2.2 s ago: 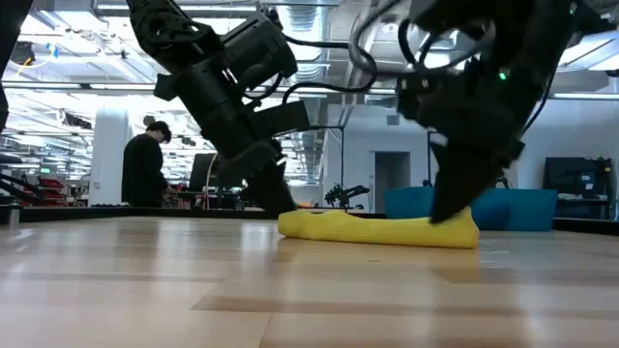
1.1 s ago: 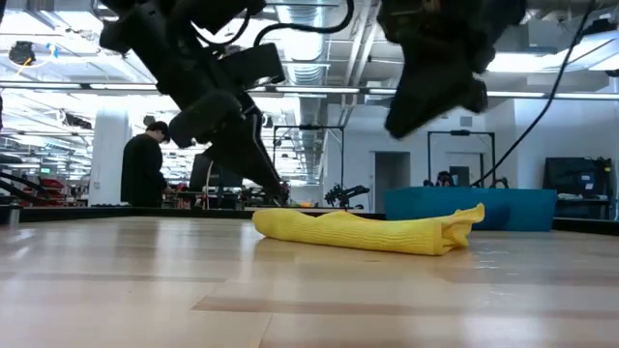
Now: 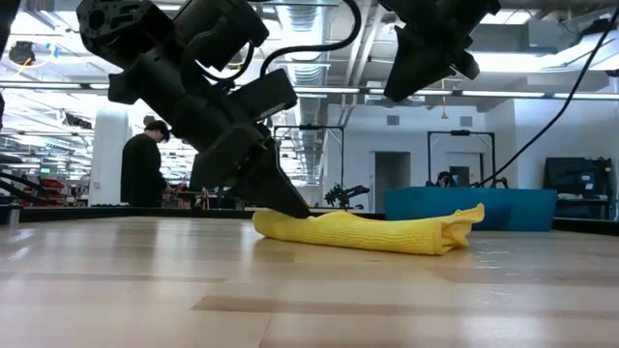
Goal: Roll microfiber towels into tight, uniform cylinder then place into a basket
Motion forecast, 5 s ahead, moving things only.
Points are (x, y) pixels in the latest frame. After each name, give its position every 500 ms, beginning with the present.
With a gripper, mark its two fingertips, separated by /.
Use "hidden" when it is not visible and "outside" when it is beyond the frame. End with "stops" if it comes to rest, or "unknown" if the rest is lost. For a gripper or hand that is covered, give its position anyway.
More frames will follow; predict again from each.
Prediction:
yellow microfiber towel: (367, 232) (353, 229) (332, 226) (332, 227) (309, 230) (268, 232) stops
robot's left gripper: (307, 207)/(308, 212) (275, 227)/(270, 240) (287, 193)/(280, 207) (345, 208)/(347, 222) (313, 239)/(298, 260) (245, 181)/(220, 201) (171, 164)/(145, 181) (148, 211)/(122, 227) (187, 197)/(162, 214) (193, 204)/(170, 218) (191, 212)/(155, 229)
robot's right gripper: (385, 96)/(394, 100) (386, 96)/(394, 101) (388, 94)/(396, 99) (389, 93)/(397, 98) (390, 94)/(397, 99) (391, 96)/(398, 100) (387, 80)/(390, 85) (381, 68)/(383, 74) (421, 89)/(415, 93) (432, 83)/(418, 87) (380, 170)/(355, 154)

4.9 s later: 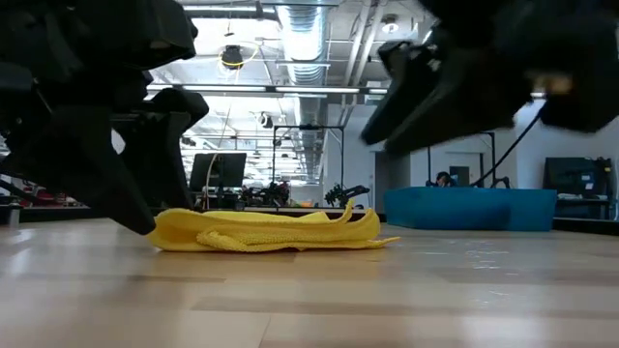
yellow microfiber towel: (268, 232) (268, 232) (266, 231) (268, 227) (271, 224) (275, 225) (276, 224) (285, 225) (293, 229) (295, 230) (305, 226)
robot's left gripper: (189, 213)/(155, 230) (212, 216)/(180, 236) (218, 218)/(191, 238) (206, 223)/(178, 244) (216, 210)/(190, 231) (218, 182)/(190, 202) (246, 183)/(225, 196) (259, 218)/(242, 237) (242, 242)/(241, 243) (231, 235)/(230, 235) (241, 235)/(241, 235)
robot's right gripper: (389, 150)/(365, 139) (357, 240)/(334, 213) (347, 250)/(332, 231) (339, 248)/(338, 246) (343, 252)/(343, 252) (346, 241)/(346, 242) (342, 237)/(342, 237) (345, 239)/(345, 239) (360, 239)/(360, 240) (386, 213)/(384, 225) (405, 200)/(393, 240)

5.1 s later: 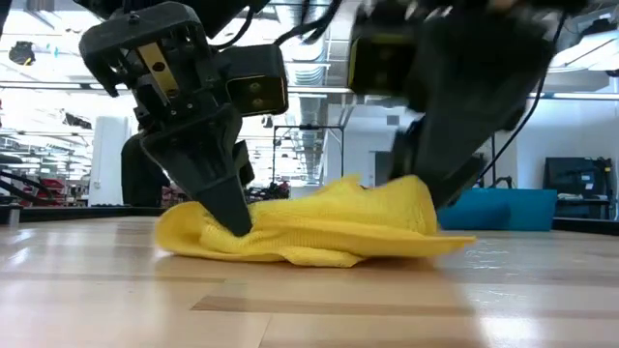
yellow microfiber towel: (308, 225) (340, 215) (351, 213) (344, 216) (337, 221) (326, 216) (315, 211) (318, 213) (332, 223) (342, 229) (351, 230)
robot's left gripper: (246, 233)/(246, 233) (281, 203)/(281, 203) (303, 190)/(303, 190) (301, 192)/(301, 192) (288, 203)/(288, 203) (256, 194)/(256, 194) (236, 197)/(236, 197) (237, 201)/(225, 195) (267, 158)/(255, 148) (289, 218)/(276, 217) (267, 163)/(259, 158)
robot's right gripper: (431, 172)/(410, 220) (457, 123)/(407, 128) (363, 227)/(344, 214) (366, 260)/(354, 249) (386, 265)/(385, 264) (420, 262)/(419, 261) (418, 249)/(416, 247) (418, 247)/(416, 246) (422, 249)/(420, 247) (457, 254)/(442, 247) (479, 161)/(465, 163)

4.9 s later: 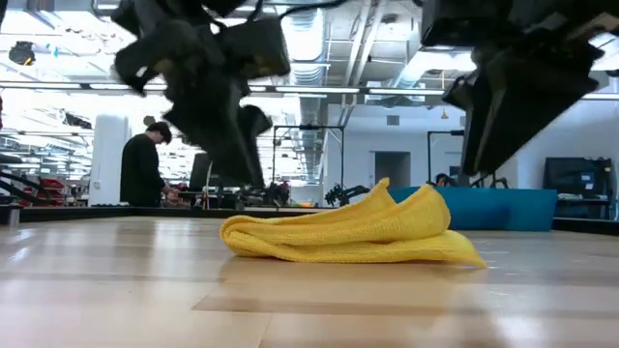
yellow microfiber towel: (351, 230) (351, 230) (351, 230) (351, 230) (351, 230) (351, 230) (347, 231) (351, 231) (352, 229) (357, 221) (368, 217)
robot's left gripper: (267, 193)/(257, 190) (281, 132)/(278, 127) (286, 156)/(283, 153) (271, 173)/(265, 169) (283, 204)/(276, 203) (286, 219)/(278, 218) (286, 220)/(278, 218) (276, 225)/(266, 224) (253, 205)/(240, 200) (269, 188)/(257, 179) (296, 162)/(290, 148)
robot's right gripper: (482, 175)/(467, 177) (452, 99)/(442, 102) (409, 140)/(407, 144) (423, 209)/(420, 207) (427, 160)/(426, 161) (386, 196)/(388, 197) (378, 236)/(378, 237) (380, 235)/(380, 235) (378, 214)/(378, 214) (377, 189)/(377, 189) (372, 181)/(371, 181)

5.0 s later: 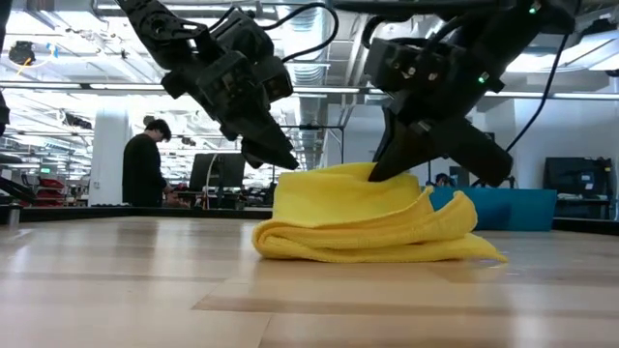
yellow microfiber towel: (368, 217) (369, 217) (371, 217) (373, 217) (363, 219) (344, 218) (337, 220) (342, 224) (346, 227) stops
robot's left gripper: (296, 162)/(290, 148) (303, 203)/(298, 196) (299, 204)/(294, 204) (293, 204)/(292, 205) (280, 207)/(279, 208) (273, 206)/(272, 207) (271, 206)/(271, 207) (273, 205)/(272, 206) (252, 211)/(241, 227) (277, 140)/(276, 147) (293, 203)/(291, 212)
robot's right gripper: (372, 181)/(371, 181) (369, 181)/(368, 181) (369, 182)/(369, 181) (374, 190)/(373, 188) (374, 196)/(370, 188) (340, 134)/(342, 134) (328, 180)/(329, 180) (347, 228)/(347, 227) (356, 238)/(356, 237) stops

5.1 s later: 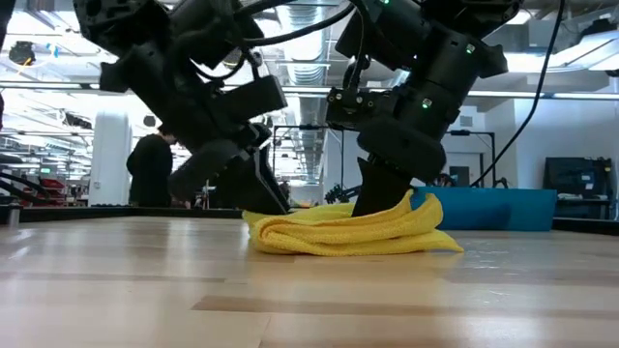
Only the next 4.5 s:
yellow microfiber towel: (347, 229) (346, 229) (343, 227) (339, 226) (338, 226) (338, 226) (338, 226) (333, 226) (316, 227) (321, 228)
robot's left gripper: (289, 208)/(286, 216) (284, 209)/(283, 217) (273, 219)/(272, 227) (271, 219)/(271, 227) (265, 222)/(264, 231) (266, 223)/(264, 231) (265, 223)/(264, 232) (266, 221)/(264, 230) (268, 215)/(266, 226) (263, 198)/(258, 202)
robot's right gripper: (353, 238)/(353, 238) (352, 235)/(352, 235) (345, 226)/(349, 226) (353, 132)/(356, 136) (399, 136)/(403, 139) (353, 149)/(358, 158) (330, 194)/(336, 206) (353, 204)/(358, 216) (359, 211)/(359, 213) (364, 220)/(364, 220)

